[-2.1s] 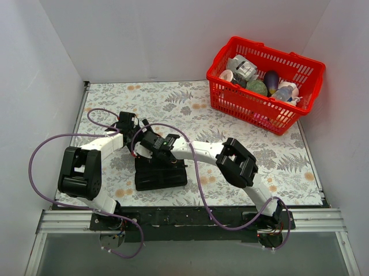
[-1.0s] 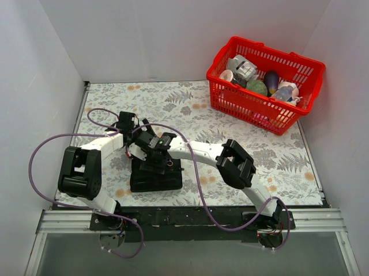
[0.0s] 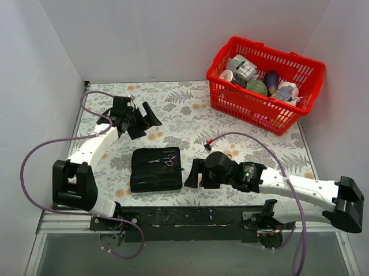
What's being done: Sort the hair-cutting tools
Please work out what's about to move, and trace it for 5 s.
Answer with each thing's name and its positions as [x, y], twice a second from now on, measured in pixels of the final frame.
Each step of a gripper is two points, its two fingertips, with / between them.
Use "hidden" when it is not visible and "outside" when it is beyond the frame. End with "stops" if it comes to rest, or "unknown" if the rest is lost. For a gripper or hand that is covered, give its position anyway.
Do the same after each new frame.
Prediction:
black zippered tool case: [156, 170] [156, 170] [156, 170] [156, 166] [159, 156] [177, 146] [173, 153] [169, 154] [172, 156] stops
silver scissors: [162, 161] [162, 161] [162, 161] [161, 157] [162, 145] [173, 134] [167, 145] [165, 148] stops
robot's left gripper: [146, 133]/[161, 123] [140, 139]/[156, 130] [140, 142]/[156, 132] [139, 144]/[155, 134] [139, 145]/[155, 135] [137, 141]/[154, 134] [140, 139]/[157, 133] [142, 139]/[159, 132] [147, 135]/[163, 127] [166, 121]/[179, 113] [169, 126]/[181, 119]
robot's right gripper: [185, 184]/[199, 184] [189, 181]/[197, 188] [180, 179]/[187, 187] [169, 181]/[171, 184] [172, 160]/[173, 160] [196, 151]/[197, 151] [193, 147]/[193, 147] [187, 138]/[197, 130] [190, 158]/[203, 147] [178, 188]/[191, 177] [166, 193]/[179, 183]

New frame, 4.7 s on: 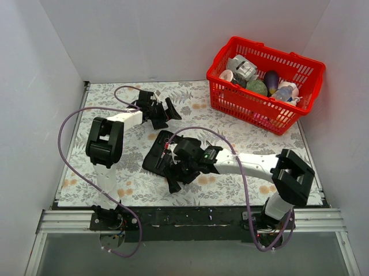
black zippered tool case: [172, 156] [172, 156] [171, 159] [172, 163] [179, 161] [178, 160] stops
silver scissors: [166, 149] [166, 149] hidden [163, 158] [167, 163] stops
robot's left gripper: [168, 126]/[181, 118] [169, 127]/[181, 120] [163, 132]/[177, 126] [154, 137]/[169, 132] [151, 157]/[166, 150] [150, 148]/[167, 141] [148, 138]/[166, 131] [150, 142]/[167, 135] stops
robot's right gripper: [170, 191]/[183, 181] [164, 193]/[177, 184] [169, 197]/[182, 187] [178, 193]/[192, 183] [190, 171]/[205, 162] [200, 140]/[217, 131] [214, 147]/[229, 139] [215, 155]/[226, 147] [215, 157]/[224, 150] [216, 157]/[224, 151] [218, 160]/[226, 157]

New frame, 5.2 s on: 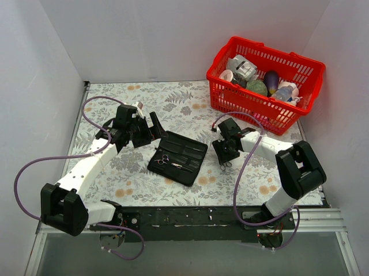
silver hair shears with finger rest: [223, 157] [222, 158] [222, 159] [219, 164] [208, 173] [202, 182] [199, 183] [197, 181] [193, 180] [190, 179] [182, 176]
robot's left gripper: [150, 142]/[167, 135] [150, 141]/[167, 134] [150, 141]/[167, 134] [152, 147]/[169, 141] [154, 162]/[170, 154] stops
robot's right gripper: [220, 163]/[227, 161] [220, 163]/[226, 161] [220, 164]/[224, 162] [221, 171]/[224, 169] [208, 177]/[211, 174] [204, 189]/[206, 185] [202, 190]/[203, 187] [199, 190]/[200, 186] [195, 186]/[196, 182] [194, 185]/[194, 181] [185, 180]/[185, 176]

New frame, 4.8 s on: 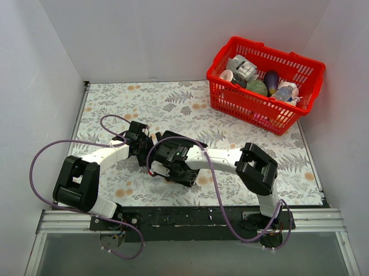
black zippered tool case: [178, 158] [178, 159] [178, 159] [178, 159] [178, 159] [178, 159] [178, 159] [178, 159] [178, 159] [176, 162] [173, 167]
silver hair shears with finger rest: [184, 177] [180, 175] [177, 174] [176, 174] [176, 174] [176, 174] [176, 174] [176, 174] [176, 174] [176, 174] hidden
robot's left gripper: [154, 163]/[170, 155] [153, 163]/[169, 155] [153, 163]/[169, 155] [153, 163]/[170, 155] [156, 158]/[171, 150] [157, 154]/[172, 146] [155, 171]/[168, 161] [155, 173]/[168, 163] [156, 173]/[169, 163] [156, 171]/[170, 161] [155, 166]/[169, 156]
robot's right gripper: [186, 180]/[186, 177] [184, 179]/[184, 176] [177, 178]/[177, 175] [177, 178]/[177, 175] [177, 181]/[180, 165] [202, 137]/[219, 126] [201, 133]/[215, 131] [195, 141]/[204, 141] [188, 145]/[195, 144] [181, 152]/[186, 148] [175, 169]/[180, 162]

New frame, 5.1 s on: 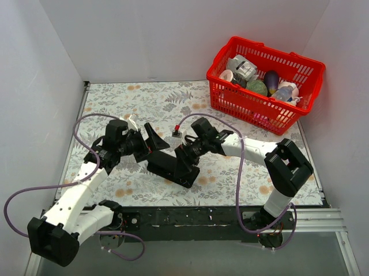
black zippered tool case: [173, 169] [173, 169] [173, 169] [173, 169] [173, 169] [172, 169] [172, 168] [171, 168] [171, 167] [170, 162] [169, 159]
robot's left gripper: [155, 154]/[169, 145] [157, 169]/[171, 159] [158, 175]/[171, 165] [157, 175]/[171, 165] [160, 166]/[173, 156] [164, 158]/[177, 148] [164, 163]/[178, 154] [164, 163]/[178, 153] [164, 162]/[178, 153] [164, 159]/[177, 150] [162, 146]/[176, 136]
robot's right gripper: [174, 176]/[180, 169] [174, 185]/[181, 177] [179, 181]/[188, 172] [180, 175]/[189, 168] [178, 176]/[189, 168] [177, 177]/[188, 168] [177, 185]/[189, 176] [169, 193]/[183, 188] [161, 189]/[176, 190] [166, 173]/[184, 175] [173, 158]/[190, 159]

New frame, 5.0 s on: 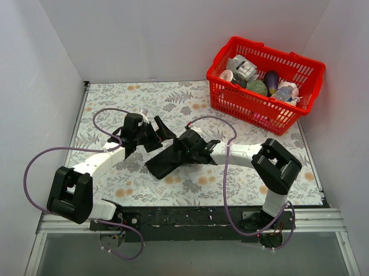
black zippered tool case: [169, 159] [170, 158] [170, 158] [170, 158] [170, 158] [170, 158] [170, 158] [171, 158] [176, 160] [186, 169] [195, 182]
robot's left gripper: [162, 146]/[176, 137] [163, 157]/[177, 149] [162, 159]/[177, 151] [159, 157]/[175, 149] [156, 155]/[173, 148] [150, 146]/[168, 140] [149, 153]/[167, 147] [163, 153]/[177, 146] [169, 156]/[180, 149] [180, 160]/[187, 155] [189, 176]/[189, 175]
robot's right gripper: [173, 159]/[190, 160] [175, 144]/[191, 148] [176, 144]/[191, 148] [194, 161]/[211, 164] [182, 145]/[195, 149] [171, 148]/[183, 151] [168, 152]/[179, 155] [170, 155]/[182, 158] [171, 157]/[183, 160] [178, 165]/[189, 167] [180, 172]/[191, 171]

